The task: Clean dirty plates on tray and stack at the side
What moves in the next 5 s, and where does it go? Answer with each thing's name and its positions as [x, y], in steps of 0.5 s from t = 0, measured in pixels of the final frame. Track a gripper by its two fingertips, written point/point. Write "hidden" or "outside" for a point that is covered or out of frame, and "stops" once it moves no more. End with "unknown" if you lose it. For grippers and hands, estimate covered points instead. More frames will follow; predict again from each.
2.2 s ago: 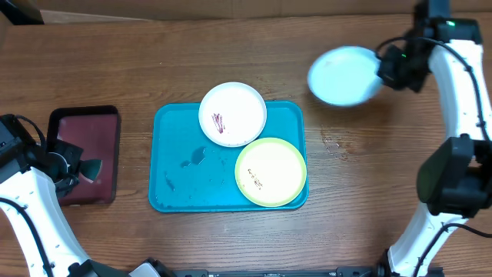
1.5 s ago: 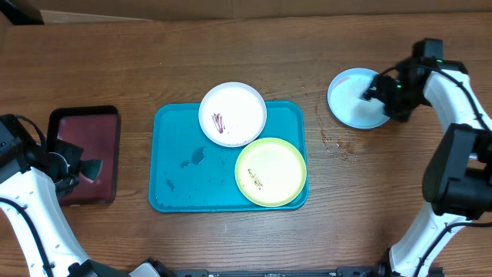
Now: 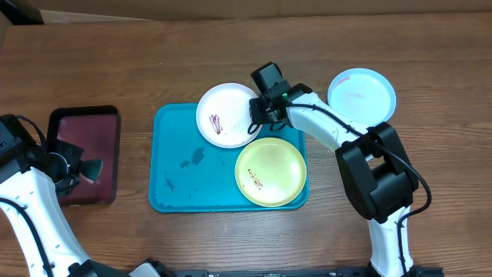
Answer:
white plate: [230, 115] [214, 132] [204, 139] stops
green and pink sponge: [87, 169] [118, 150] [178, 128] [199, 129] [182, 122] [186, 125] [202, 140] [186, 138] [189, 127] [202, 142] [187, 155]
robot's left gripper: [79, 166]/[79, 166] [106, 145]/[106, 145] [180, 120]/[181, 120] [210, 136]/[210, 136] [178, 144]/[178, 144] [187, 107]/[188, 107] [206, 147]/[206, 147] [167, 145]/[167, 145] [187, 103]/[187, 103] [205, 152]/[205, 152] [162, 150]/[162, 150]
robot's right gripper: [258, 113]/[262, 112] [244, 131]/[244, 131] [236, 134]/[236, 134] [236, 135]/[236, 135] [235, 137]/[235, 137] [236, 136]/[236, 136] [236, 136]/[236, 136] [233, 137]/[233, 137] [236, 135]/[236, 135] [236, 134]/[236, 134] [232, 138]/[232, 138]

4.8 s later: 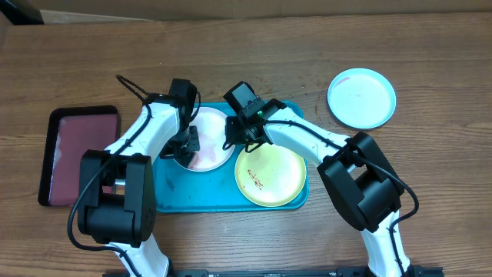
white plate: [201, 139] [200, 143] [202, 94] [199, 91] [220, 84] [290, 80] [360, 77] [364, 93] [362, 97] stops
green and pink sponge: [187, 155] hidden [78, 151] [83, 154] [84, 154] stops
robot's left gripper: [177, 155]/[177, 155] [133, 115]/[134, 115] [71, 147]/[71, 147] [75, 152]/[75, 152] [75, 151]/[76, 151] [76, 151]/[76, 151] [75, 149]/[75, 149] stops
robot's right gripper: [235, 135]/[235, 135] [232, 133]/[232, 133] [237, 78]/[237, 78] [218, 77]/[218, 77] [220, 68]/[220, 68] [332, 59]/[332, 59] [410, 93]/[410, 93] [371, 100]/[391, 116] [278, 127]/[304, 124] [280, 153]/[300, 140] [281, 160]/[297, 149]

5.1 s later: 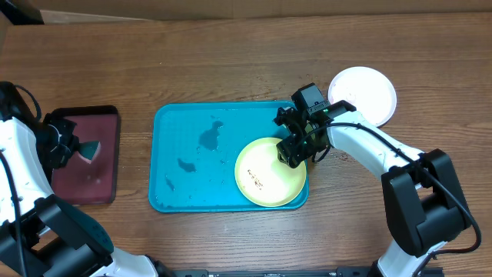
yellow plate: [271, 172] [266, 172] [262, 172] [241, 151] [233, 145] [233, 146] [233, 145] [234, 143] [229, 143] [224, 143] [229, 142]
green and pink sponge: [86, 151] [86, 151] [86, 151] [152, 120] [208, 115] [230, 126] [235, 138] [240, 150] [225, 149] [204, 140] [222, 124]
robot's left gripper: [77, 147]/[77, 147] [77, 147]/[77, 147] [78, 146]/[78, 146] [135, 112]/[135, 112] [215, 105]/[215, 105] [224, 123]/[224, 123] [225, 136]/[225, 136] [239, 143]/[239, 143] [218, 145]/[218, 144] [191, 131]/[191, 131] [228, 119]/[228, 119]
robot's right gripper: [281, 160]/[297, 148] [284, 161]/[296, 155] [290, 158]/[290, 158] [268, 137]/[268, 137] [265, 142]/[266, 142] [263, 144]/[275, 144] [270, 144]/[270, 144] [266, 142]/[266, 142] [264, 143]/[264, 143] [260, 146]/[260, 146] [263, 142]/[263, 142]

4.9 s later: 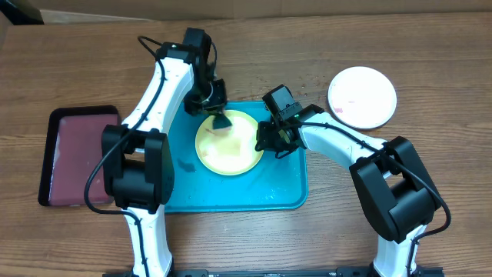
yellow plate: [229, 142] [229, 142] [235, 136] [220, 120] [192, 105] [196, 104] [231, 84] [334, 67] [363, 82] [362, 96] [362, 96]
green and pink sponge: [220, 119] [228, 142] [166, 126] [117, 134] [84, 156] [81, 157] [82, 155] [82, 155] [82, 155] [81, 153] [80, 158]
robot's left gripper: [221, 113]/[221, 113] [222, 136]/[222, 136] [163, 132]/[164, 132] [77, 124]/[78, 124] [76, 155]/[76, 154] [73, 154]/[73, 154] [74, 153]/[75, 153] [74, 152]/[74, 152] [74, 152]/[75, 152] [73, 151]/[73, 151] [75, 159]/[82, 139]
robot's right gripper: [263, 143]/[263, 143] [263, 143]/[264, 143] [265, 146]/[265, 146] [254, 101]/[254, 101] [213, 95]/[213, 95] [211, 89]/[211, 89] [245, 84]/[245, 84] [372, 76]/[372, 76] [404, 94]/[406, 95] [354, 90]/[372, 102] [268, 103]/[293, 107]

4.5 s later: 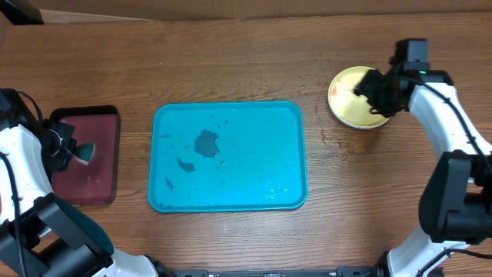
green and pink sponge: [81, 153] [80, 158] [78, 163] [76, 166] [73, 165] hidden [73, 165] stops
robot's left gripper: [73, 151]/[73, 151] [75, 159]/[82, 139] [67, 154]/[75, 134] [69, 161]/[82, 134] [36, 121]/[62, 90] [102, 126]/[138, 115] [135, 125]/[181, 127] [83, 160]/[140, 154] [83, 164]/[139, 156] [103, 207]/[154, 199] [105, 215]/[155, 207]
robot's right gripper: [354, 90]/[372, 102] [268, 103]/[293, 107] [253, 110]/[279, 111] [256, 109]/[284, 110] [288, 69]/[328, 70] [273, 84]/[317, 81] [337, 92]/[393, 94] [349, 99]/[403, 105] [344, 86]/[397, 96] [369, 111]/[422, 117] [364, 117]/[417, 122]

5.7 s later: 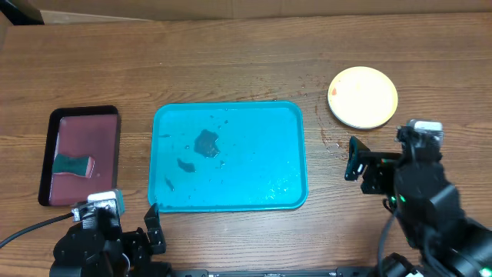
robot's left gripper: [105, 215]/[155, 207] [105, 215]/[155, 207] [105, 215]/[155, 207] [105, 215]/[155, 207] [105, 215]/[155, 208] [105, 215]/[155, 208] [105, 215]/[155, 208] [104, 211]/[154, 203] [130, 155]/[177, 161] [145, 147]/[190, 158] [149, 154]/[191, 161]
robot's right gripper: [353, 138]/[402, 141] [360, 134]/[397, 140] [363, 148]/[400, 148] [371, 148]/[411, 148] [362, 154]/[402, 154] stops

